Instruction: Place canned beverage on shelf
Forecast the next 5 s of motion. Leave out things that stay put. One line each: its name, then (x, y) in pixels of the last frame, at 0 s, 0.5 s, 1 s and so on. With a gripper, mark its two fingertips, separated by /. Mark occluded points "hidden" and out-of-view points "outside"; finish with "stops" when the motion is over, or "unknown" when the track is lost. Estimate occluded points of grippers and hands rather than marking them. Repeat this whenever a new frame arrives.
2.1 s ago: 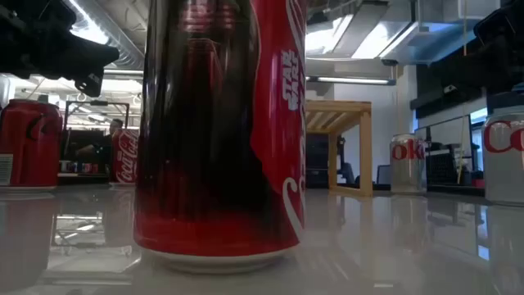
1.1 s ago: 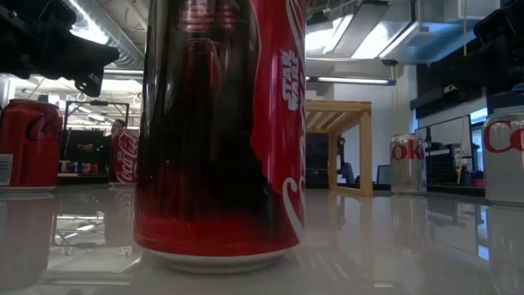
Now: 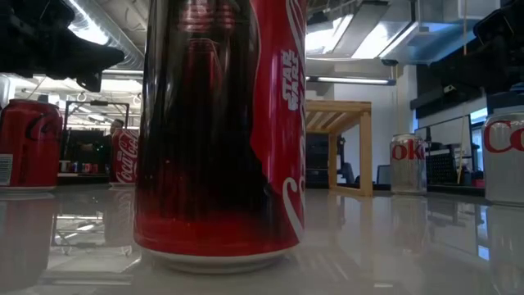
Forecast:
robot's left gripper: (123, 57)/(123, 57) (123, 5)/(123, 5) (135, 15)/(135, 15) (120, 22)/(120, 22) (129, 13)/(129, 14) (157, 45)/(157, 45) (146, 84)/(148, 84) (133, 107)/(145, 107) (125, 124)/(140, 123) (121, 133)/(136, 134) (125, 136)/(139, 138)
robot's right gripper: (431, 71)/(431, 71) (424, 38)/(424, 38) (413, 33)/(413, 33) (415, 25)/(415, 25) (415, 25)/(415, 25) (415, 26)/(415, 26) (413, 31)/(413, 31) stops

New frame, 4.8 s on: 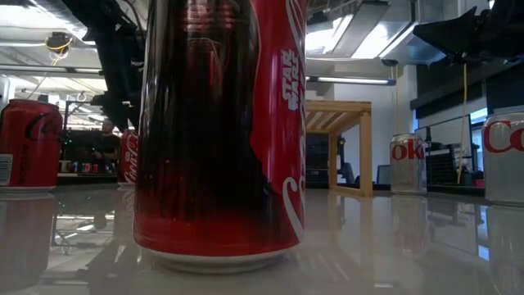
red Coca-Cola can: (133, 158) (133, 158) (132, 158) (131, 158) (131, 158) (129, 157) (138, 114) hidden hidden hidden hidden
robot's left gripper: (125, 136)/(140, 138) (125, 136)/(140, 138) (121, 135)/(139, 138) (122, 133)/(142, 137) (124, 148)/(144, 150) (121, 150)/(132, 151) (123, 108)/(134, 108) (150, 70)/(161, 65) (180, 72)/(191, 66) (190, 86)/(200, 80) (191, 86)/(202, 79)

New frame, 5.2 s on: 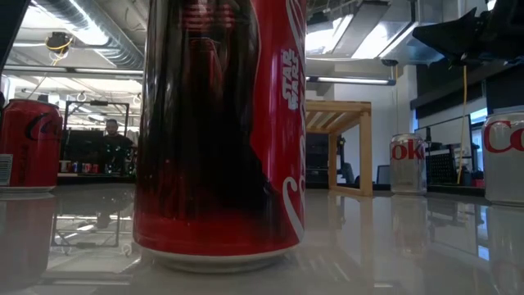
robot's left gripper: (191, 86)/(203, 79) (190, 86)/(203, 78) (210, 38)/(220, 22) (207, 6)/outside outside outside (64, 8)/outside (105, 165)/(85, 9) (112, 176)/(147, 131) (82, 163)/(104, 109) (158, 182)/(201, 97)
robot's right gripper: (412, 33)/(412, 33) (412, 33)/(412, 33) (412, 33)/(412, 33) (418, 20)/(418, 20) (429, 9)/(429, 9) (437, 28)/(437, 28) (424, 22)/(424, 22) (314, 90)/(314, 90) (287, 77)/(287, 77) (306, 101)/(306, 101) (271, 97)/(271, 97)

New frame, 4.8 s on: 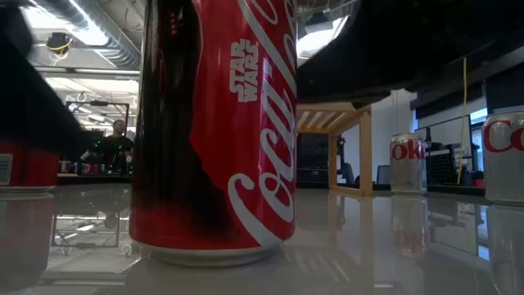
red Star Wars Coca-Cola can: (216, 120) (225, 119) (224, 118) (226, 117) (225, 117) (221, 116) (219, 117) (217, 118) (217, 118) (257, 119) (240, 120)
robot's left gripper: (94, 145)/outside (160, 179)/(215, 134) (118, 156)/(155, 127) outside (250, 3)/outside (260, 48)/outside outside outside (108, 92)/(82, 83) (188, 129)/(206, 138) (180, 133)/(173, 126)
robot's right gripper: (281, 95)/(281, 95) (273, 114)/(273, 114) (307, 64)/(307, 64) outside outside outside outside outside (413, 9)/(413, 9) (301, 55)/(301, 55) (303, 108)/(303, 108)

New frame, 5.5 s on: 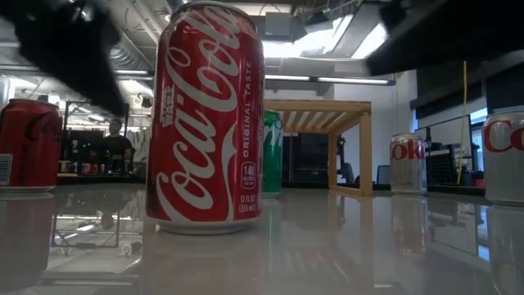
red Star Wars Coca-Cola can: (207, 120) (207, 120) (207, 120) (211, 122) (209, 59) (196, 19) (183, 32) (186, 63) (187, 68) stops
robot's left gripper: (127, 118)/(43, 37) outside (222, 40)/outside (227, 91)/(237, 49) (231, 76)/(232, 45) outside (192, 15)/(192, 5) (195, 51)/(195, 44) (196, 58)/(196, 50) (197, 57)/(197, 51) (208, 14)/(209, 1)
robot's right gripper: (379, 68)/(379, 68) outside outside outside outside (445, 33)/(445, 33) (349, 74)/(349, 74) (320, 93)/(320, 93) (309, 100)/(309, 100) stops

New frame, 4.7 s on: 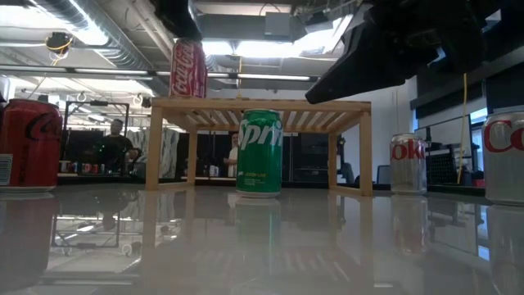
green Sprite can: (260, 153) (260, 153) (260, 153) (260, 153) (260, 153) (266, 153) (281, 152) (284, 152) (279, 142) (262, 92) (243, 38)
robot's left gripper: (199, 47)/(201, 40) (211, 5)/outside (189, 36)/(185, 15) (179, 119)/(178, 110) (202, 156)/(208, 160) (241, 158)/(249, 165) (252, 151)/(252, 152) (235, 164)/(233, 164) (230, 168)/(225, 167) (213, 172)/(205, 169) (199, 174)/(193, 163)
robot's right gripper: (309, 100)/(309, 100) (311, 91)/(311, 91) (320, 87)/(320, 87) (298, 112)/(301, 113) (277, 134)/(292, 127) (268, 141)/(285, 132) (265, 130)/(280, 123) (264, 121)/(280, 121) (267, 131)/(280, 128) (245, 52)/(256, 57) (235, 22)/(248, 29)

